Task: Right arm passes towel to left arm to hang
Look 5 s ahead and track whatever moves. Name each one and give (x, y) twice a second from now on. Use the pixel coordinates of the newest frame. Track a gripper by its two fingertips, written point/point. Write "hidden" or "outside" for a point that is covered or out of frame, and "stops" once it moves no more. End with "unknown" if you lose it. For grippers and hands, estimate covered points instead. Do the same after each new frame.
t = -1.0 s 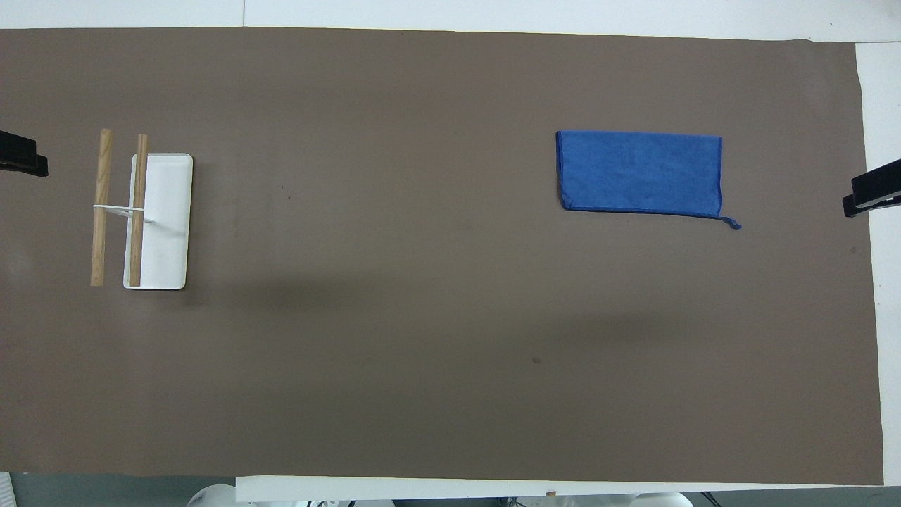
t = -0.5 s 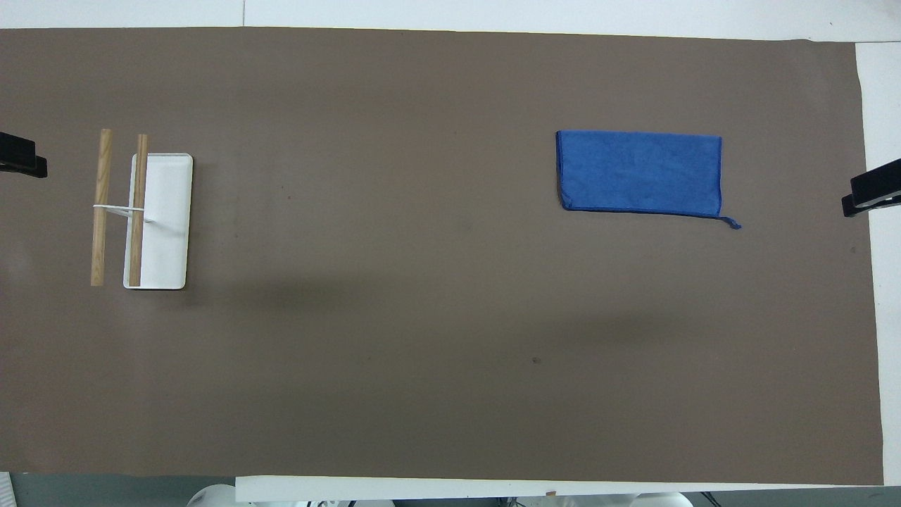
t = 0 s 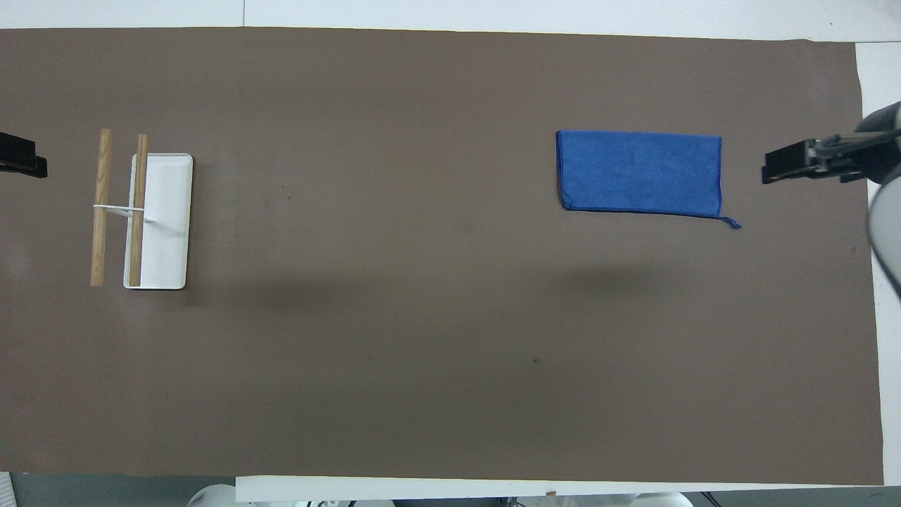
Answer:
blue towel: (639, 173) (639, 173) (639, 173) (640, 174) (639, 175) (594, 168) (461, 199) (384, 214) (373, 210) stops
robot's left gripper: (33, 166)/outside (33, 166)/outside (33, 166)/outside (33, 166)/outside (33, 166)/outside (55, 165)/outside (166, 143)/(102, 181) (305, 174)/(266, 224) (327, 176)/(302, 231) (350, 184)/(335, 235) (348, 206)/(346, 213)
robot's right gripper: (837, 175)/(764, 176) (690, 174)/(637, 172) (676, 203)/(631, 203) (669, 209)/(638, 209) (656, 204)/(653, 204) (614, 174)/(611, 173) (458, 198)/(456, 196) (380, 197)/(378, 193) stops

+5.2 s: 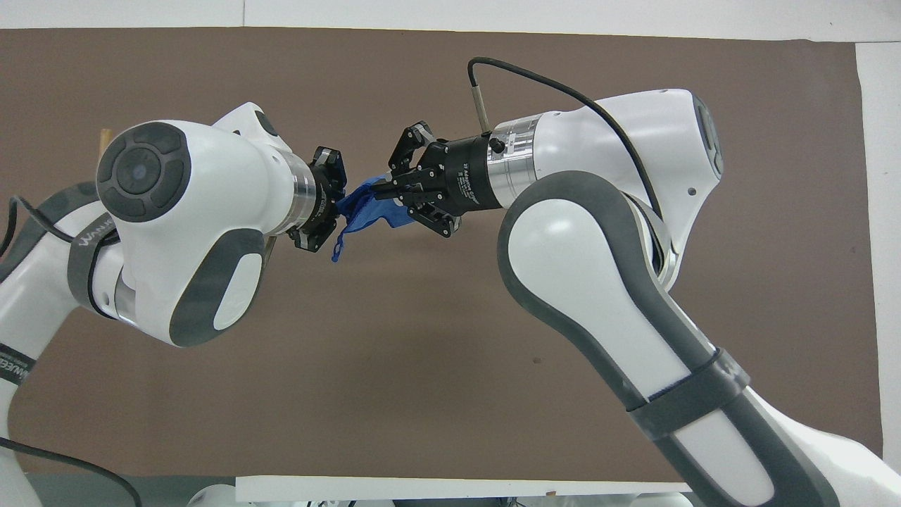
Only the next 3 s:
blue towel: (372, 207) (362, 177) (285, 152) (161, 154) (120, 179) (120, 183) (139, 184)
robot's left gripper: (343, 199)/(342, 202) (335, 162)/(334, 165) (241, 125)/(240, 128) (96, 119)/(94, 122) (34, 159)/(32, 162) (38, 164)/(23, 181) (18, 137)/outside
robot's right gripper: (377, 193)/(375, 189) (423, 206)/(396, 169) (632, 156)/(581, 134) (820, 147)/(745, 142) outside/(838, 207) outside/(836, 215) outside/(834, 215)

